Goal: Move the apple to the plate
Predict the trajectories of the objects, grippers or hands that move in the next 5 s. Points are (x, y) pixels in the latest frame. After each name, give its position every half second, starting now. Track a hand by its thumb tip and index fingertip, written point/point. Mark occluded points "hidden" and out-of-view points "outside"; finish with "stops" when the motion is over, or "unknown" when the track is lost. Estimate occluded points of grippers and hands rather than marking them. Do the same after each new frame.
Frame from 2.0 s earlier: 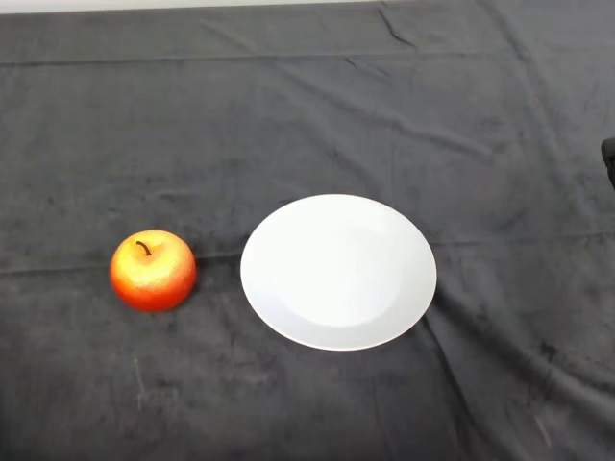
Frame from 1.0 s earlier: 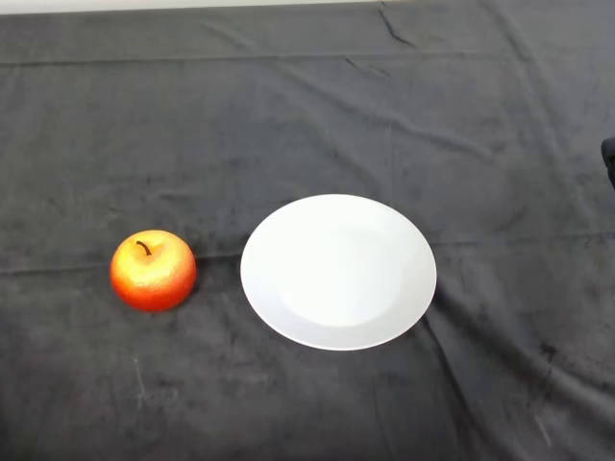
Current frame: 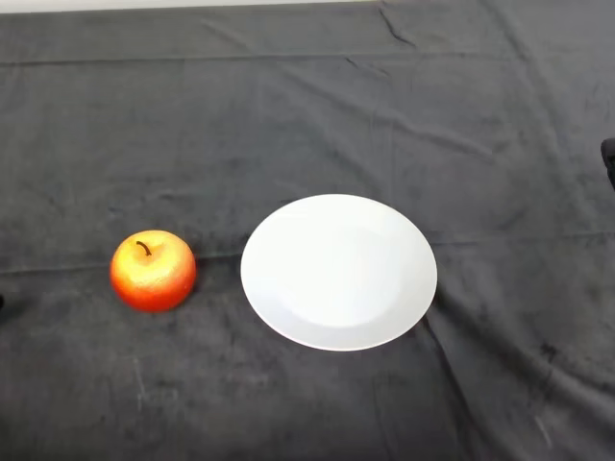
red and yellow apple: (153, 271) (153, 271) (153, 271) (153, 271) (153, 271) (153, 271) (153, 271) (149, 258) (160, 240) (211, 229) (260, 242)
left robot hand: (3, 301)/(0, 163) (58, 301)/(0, 156) (87, 332)/(1, 174) (107, 339)/(24, 175) (151, 327)/(76, 161) (175, 327)/(106, 159) (186, 315)/(145, 181) (182, 294)/(172, 207) (194, 280)/(182, 188) (240, 274)/(234, 174) (283, 291)/(287, 188)

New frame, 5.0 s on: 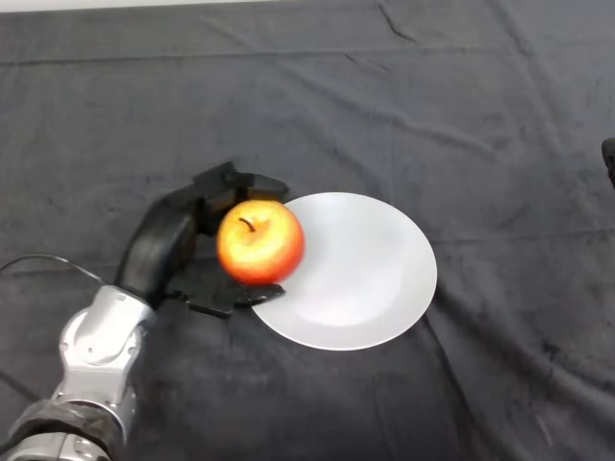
red and yellow apple: (260, 242) (302, 260) (310, 286) (313, 280) stops
left robot hand: (283, 291)/(287, 188) (316, 313)/(340, 213) (322, 338)/(355, 245) (324, 339)/(334, 170) (318, 337)/(323, 159) (269, 327)/(265, 134) (173, 242)/(70, 48) (51, 179)/(0, 10) outside outside outside

